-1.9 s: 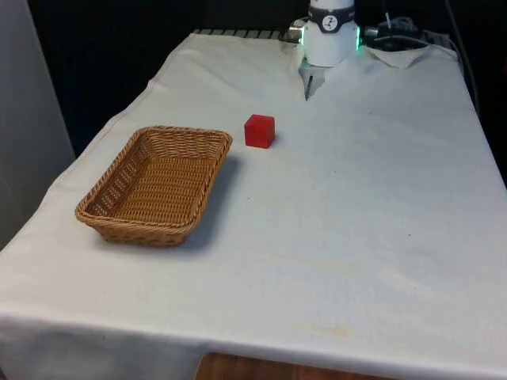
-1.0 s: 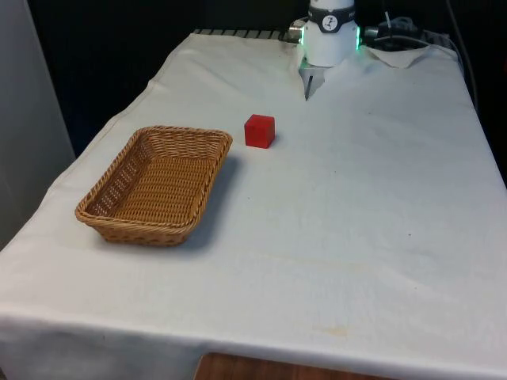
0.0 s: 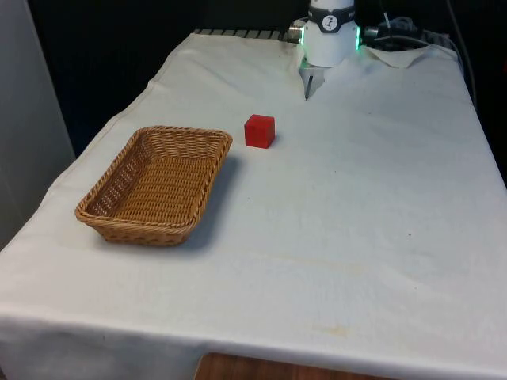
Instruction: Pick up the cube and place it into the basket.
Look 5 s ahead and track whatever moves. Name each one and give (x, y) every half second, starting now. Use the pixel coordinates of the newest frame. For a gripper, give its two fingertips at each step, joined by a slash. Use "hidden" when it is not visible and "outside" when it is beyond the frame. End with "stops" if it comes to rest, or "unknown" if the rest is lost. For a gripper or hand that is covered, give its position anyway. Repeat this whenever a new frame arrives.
black robot gripper: outside outside (264, 0)/(319, 2) (254, 11)/(310, 15) (245, 22)/(299, 26) (247, 30)/(299, 33) (249, 41)/(299, 45) (249, 54)/(298, 57) (248, 66)/(296, 69) (247, 73)/(294, 76) (245, 80)/(292, 83)

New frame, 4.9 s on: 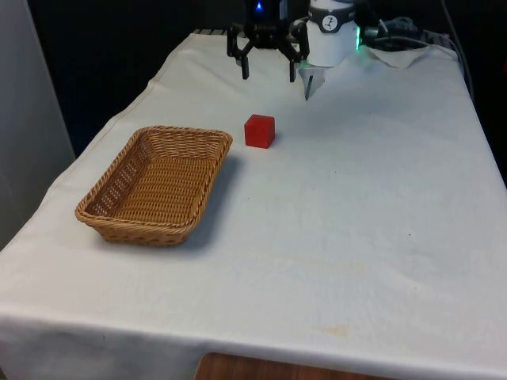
black robot gripper: (246, 78)/(292, 81) (243, 86)/(289, 90) (242, 95)/(287, 99) (242, 102)/(286, 106) (242, 109)/(286, 113) (242, 117)/(286, 122) (242, 123)/(285, 130) (242, 128)/(284, 135) (243, 130)/(281, 137) (246, 132)/(277, 138) (247, 126)/(276, 133)

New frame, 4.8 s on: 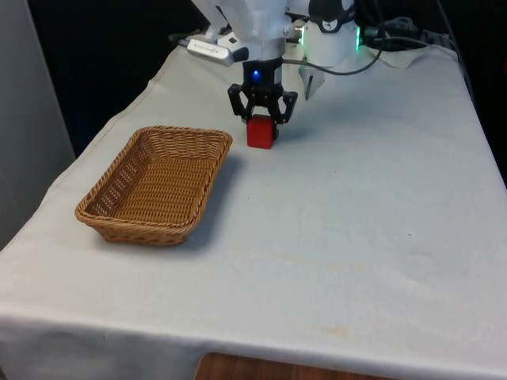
red cube: (261, 131) (261, 119) (262, 106) (263, 93) (265, 74) (264, 66) (264, 57) (258, 58) (250, 62) (237, 70) (225, 79)
black robot gripper: (247, 131)/(276, 138) (248, 119)/(277, 125) (248, 107)/(278, 112) (248, 93)/(280, 97) (249, 75)/(282, 79) (248, 67)/(282, 71) (247, 58)/(282, 62) (241, 59)/(276, 63) (232, 64)/(268, 69) (220, 70)/(256, 78) (208, 78)/(244, 87)

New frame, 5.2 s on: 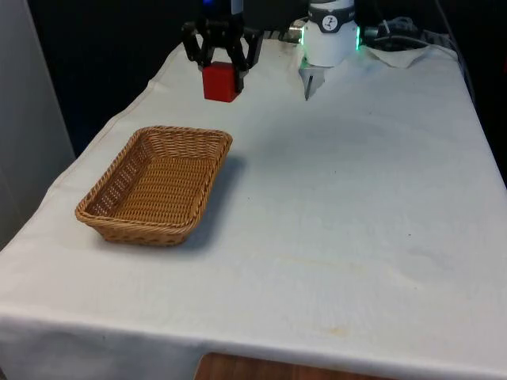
red cube: (221, 82) (202, 92) (183, 102) (166, 114) (156, 125) (154, 130) (156, 137) (158, 147) (163, 159) (168, 170) (170, 173)
black robot gripper: (204, 82)/(239, 91) (185, 91)/(220, 102) (167, 100)/(202, 113) (149, 112)/(184, 126) (140, 121)/(174, 136) (138, 126)/(172, 141) (140, 133)/(173, 148) (143, 142)/(176, 158) (149, 153)/(180, 169) (153, 162)/(185, 179) (152, 165)/(192, 183)

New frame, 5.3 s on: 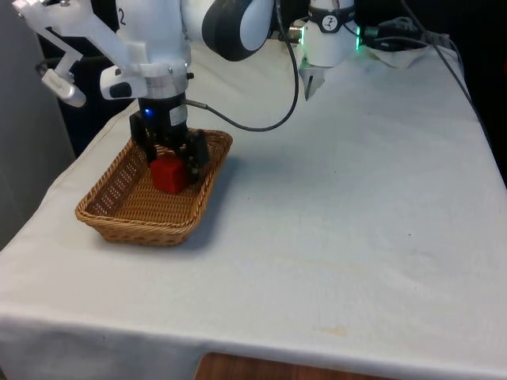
black robot gripper: (150, 164)/(194, 183) (147, 154)/(189, 169) (144, 143)/(187, 158) (140, 129)/(185, 144) (138, 112)/(185, 125) (139, 94)/(189, 105) (147, 83)/(199, 92) (175, 82)/(228, 88) (200, 82)/(257, 86) (225, 83)/(284, 83) (250, 83)/(310, 80)

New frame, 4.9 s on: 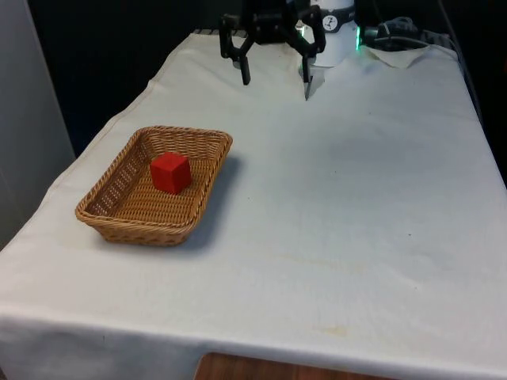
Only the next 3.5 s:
black robot gripper: (246, 84)/(307, 82) (266, 79)/(326, 74) (285, 73)/(345, 66) (305, 69)/(365, 59) (322, 66)/(382, 55) (323, 65)/(383, 54) (317, 62)/(376, 57) (313, 61)/(372, 59)

